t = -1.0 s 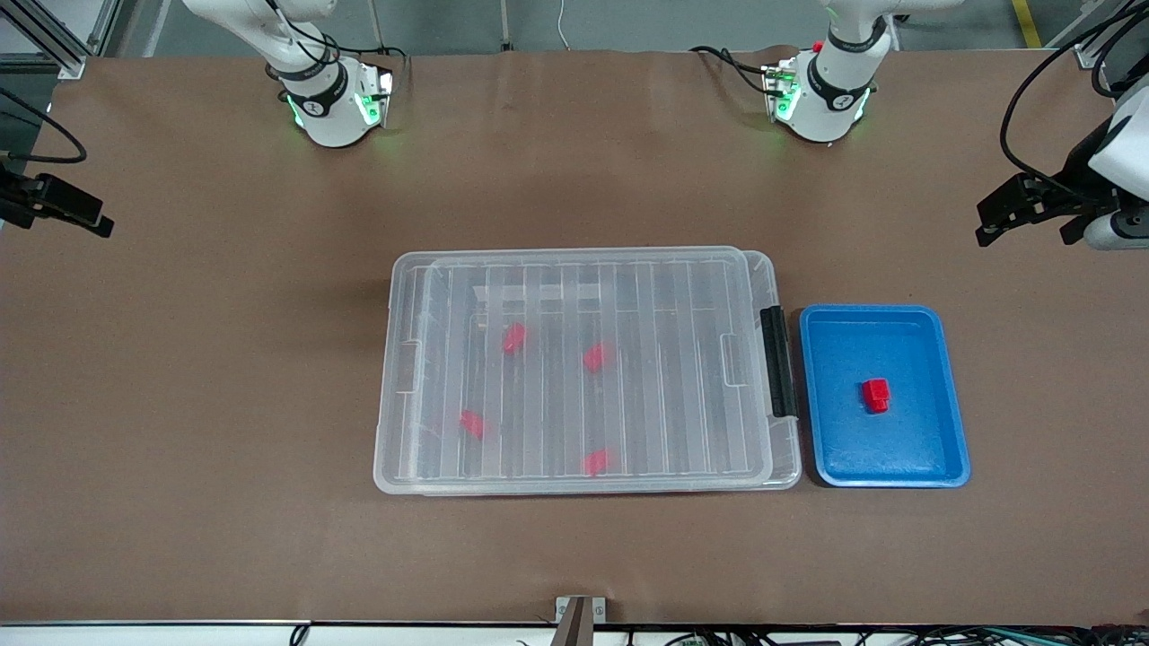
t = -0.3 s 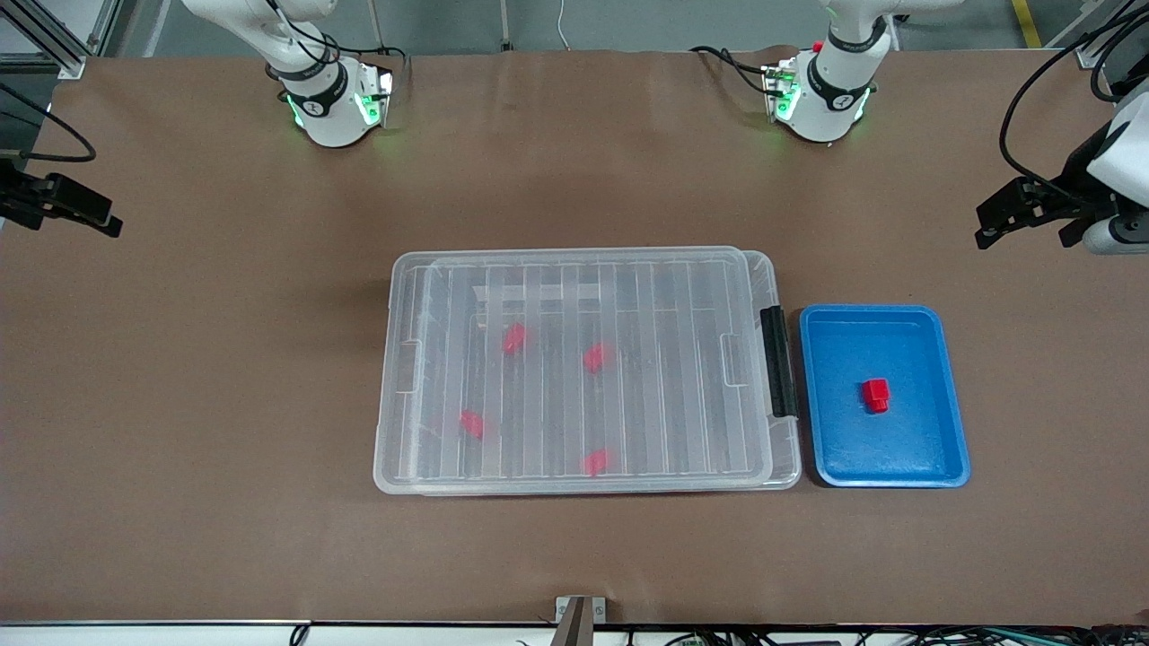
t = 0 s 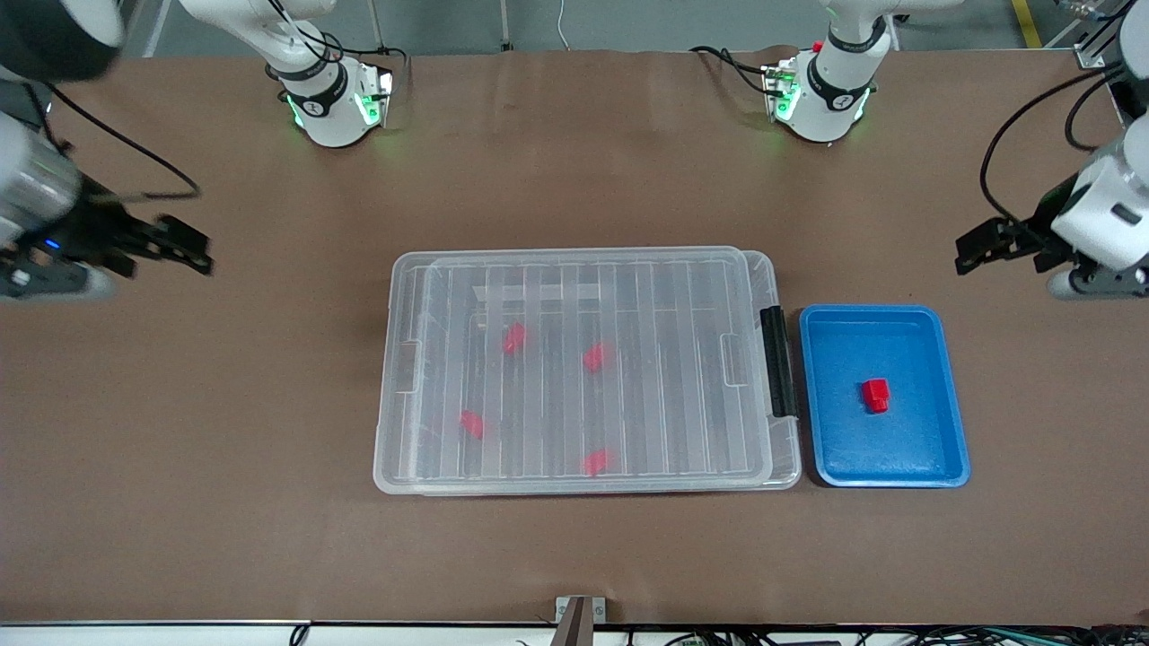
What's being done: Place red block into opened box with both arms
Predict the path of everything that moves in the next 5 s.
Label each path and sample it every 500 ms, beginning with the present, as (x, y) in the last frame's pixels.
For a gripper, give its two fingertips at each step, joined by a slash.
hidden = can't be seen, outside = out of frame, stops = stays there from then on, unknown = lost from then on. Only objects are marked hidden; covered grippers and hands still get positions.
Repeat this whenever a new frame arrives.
clear plastic box lid: (573, 370) (573, 370) (573, 370) (569, 370) (568, 370) (553, 371) (523, 371) (489, 372) (461, 373) stops
red block: (876, 395) (876, 395) (876, 395) (876, 395) (876, 395) (877, 396) (903, 399) (856, 383) (754, 357) hidden hidden
robot's left gripper: (962, 267)/(1034, 265) (940, 345)/(1002, 343) (891, 380)/(944, 379) (867, 388)/(915, 387) (858, 391)/(901, 390) (866, 394)/(885, 393) (891, 398)/(911, 398) (863, 378)/(886, 379) (730, 347)/(751, 349) (690, 365)/(709, 366) (684, 376)/(701, 377)
robot's right gripper: (134, 269)/(205, 266) (283, 361)/(343, 358) (331, 394)/(387, 388) (328, 402)/(384, 396) (333, 396)/(389, 389) (325, 396)/(380, 390) (290, 405)/(346, 397) (234, 416)/(292, 403) (226, 417)/(284, 404) (166, 355)/(234, 359) (72, 270)/(146, 284)

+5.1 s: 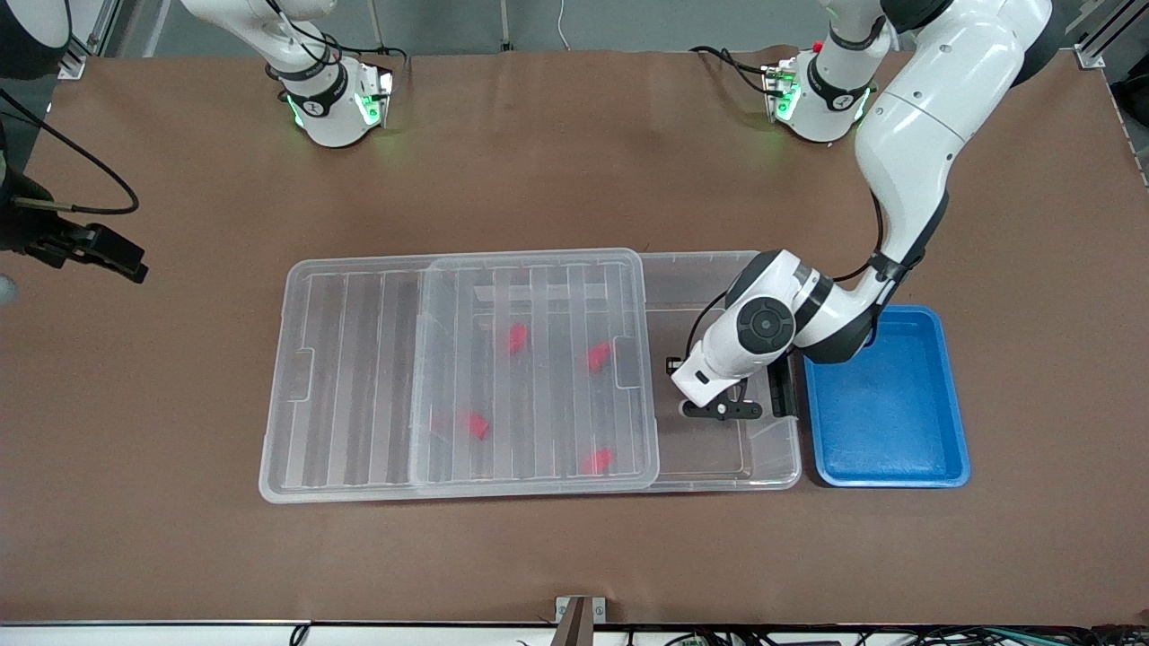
clear plastic box lid: (461, 373) (461, 373) (461, 373) (461, 373) (462, 373) (483, 373) (526, 371) (562, 371) (568, 370) stops
robot's left gripper: (683, 376)/(701, 376) (676, 384)/(720, 385) (728, 361)/(788, 358) (866, 345)/(931, 341) (970, 275)/(1044, 275) (1003, 255)/(1079, 252) (1014, 253)/(1090, 250) (1014, 244)/(1090, 241) (1012, 245)/(1087, 242) (1005, 246)/(1081, 244) (998, 247)/(1074, 245)
robot's right gripper: (68, 263)/(142, 277) (24, 254)/(98, 264) (29, 277)/(78, 278) (182, 366)/(183, 366) (269, 382)/(269, 382) (294, 380)/(294, 380) (340, 377)/(341, 377) (378, 379)/(379, 379) (361, 389)/(373, 387) (134, 334)/(196, 336) (23, 217)/(93, 224)

